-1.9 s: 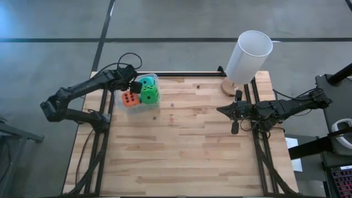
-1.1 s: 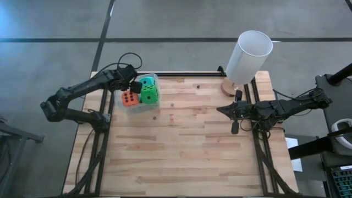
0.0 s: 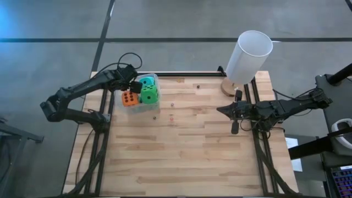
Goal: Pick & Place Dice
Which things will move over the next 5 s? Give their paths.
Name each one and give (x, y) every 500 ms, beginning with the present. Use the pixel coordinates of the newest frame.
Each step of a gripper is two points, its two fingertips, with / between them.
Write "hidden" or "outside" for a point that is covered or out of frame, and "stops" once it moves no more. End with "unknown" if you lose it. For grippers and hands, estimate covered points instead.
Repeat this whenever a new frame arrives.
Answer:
robot's left gripper: (125, 85)/(133, 86) (122, 80)/(131, 83) (120, 66)/(129, 70) (142, 94)/(146, 103) (151, 127)/(155, 136) (155, 127)/(164, 129) (155, 120)/(163, 119) (154, 121)/(161, 120) (153, 121)/(160, 120) (151, 117)/(158, 117) (152, 117)/(159, 116)

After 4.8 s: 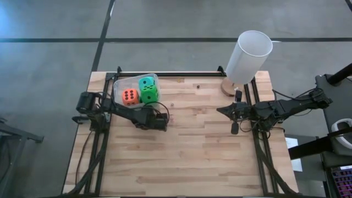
robot's left gripper: (151, 117)/(158, 117) (153, 116)/(160, 117) (153, 117)/(157, 117) (154, 118)/(156, 118) (159, 119)/(161, 119) (145, 105)/(146, 106) (130, 85)/(132, 85) (128, 83)/(130, 83) (128, 83)/(131, 83) (126, 82)/(131, 82) (123, 77)/(127, 77)

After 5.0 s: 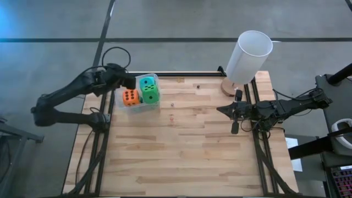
robot's left gripper: (123, 77)/(127, 77) (132, 82)/(136, 84) (153, 108)/(155, 112) (158, 125)/(161, 129) (157, 127)/(160, 131) (150, 121)/(152, 125) stops
robot's right gripper: (217, 109)/(217, 109) (217, 109)/(217, 109) (217, 109)/(217, 109) (217, 109)/(217, 109) (211, 114)/(211, 114) (197, 118)/(197, 118) (184, 119)/(184, 119) (174, 117)/(174, 117) (170, 117)/(170, 117) stops

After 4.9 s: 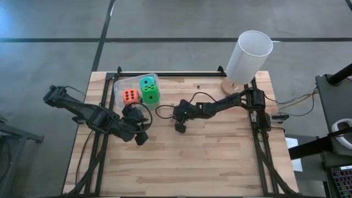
small pink die: (172, 119) (170, 123) (169, 127) (168, 128) (168, 128) hidden hidden hidden hidden hidden hidden
robot's left gripper: (148, 120)/(151, 124) (149, 120)/(151, 124) (149, 120)/(151, 124) (149, 120)/(151, 124) (150, 122)/(152, 127) (157, 126)/(161, 131) (166, 134)/(171, 137) (167, 128)/(171, 130) stops
robot's right gripper: (172, 118)/(172, 118) (170, 118)/(170, 118) (169, 125)/(169, 125) (171, 127)/(171, 127) (185, 115)/(185, 115) (198, 113)/(198, 113) (203, 114)/(203, 114) stops

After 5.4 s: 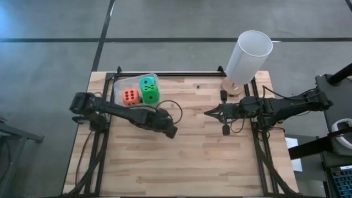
robot's left gripper: (166, 126)/(168, 127) (150, 108)/(151, 109) (130, 93)/(132, 93) (125, 86)/(127, 86) (124, 88)/(128, 88) (124, 89)/(130, 88) (125, 87)/(131, 86) (131, 78)/(136, 78) (147, 91)/(151, 94) (151, 109)/(153, 112) (151, 110)/(153, 114)
robot's right gripper: (204, 113)/(204, 113) (204, 110)/(204, 110) (205, 108)/(205, 108) (205, 108)/(205, 108) (204, 107)/(204, 107) (204, 107)/(204, 107) (204, 108)/(204, 108) (204, 108)/(204, 108) (197, 111)/(197, 111) (186, 113)/(186, 113) (174, 111)/(174, 111)

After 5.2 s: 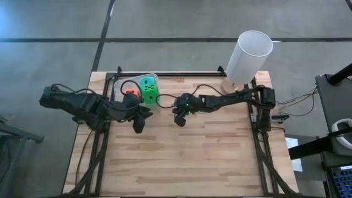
robot's left gripper: (151, 110)/(153, 114) (150, 110)/(152, 114) (150, 110)/(152, 114) (150, 110)/(153, 114) (151, 110)/(153, 114) (151, 110)/(153, 114) (151, 110)/(153, 114) (151, 110)/(153, 114) (153, 111)/(157, 114) (164, 108)/(168, 111) (169, 112)/(173, 114)
robot's right gripper: (172, 112)/(172, 111) (168, 109)/(170, 106) (170, 105)/(174, 101) (170, 106)/(174, 102) (171, 106)/(173, 103) (171, 105)/(172, 104) (172, 100)/(173, 99) (176, 101)/(176, 99) (175, 111)/(175, 109) (172, 112)/(172, 110) (171, 111)/(171, 109)

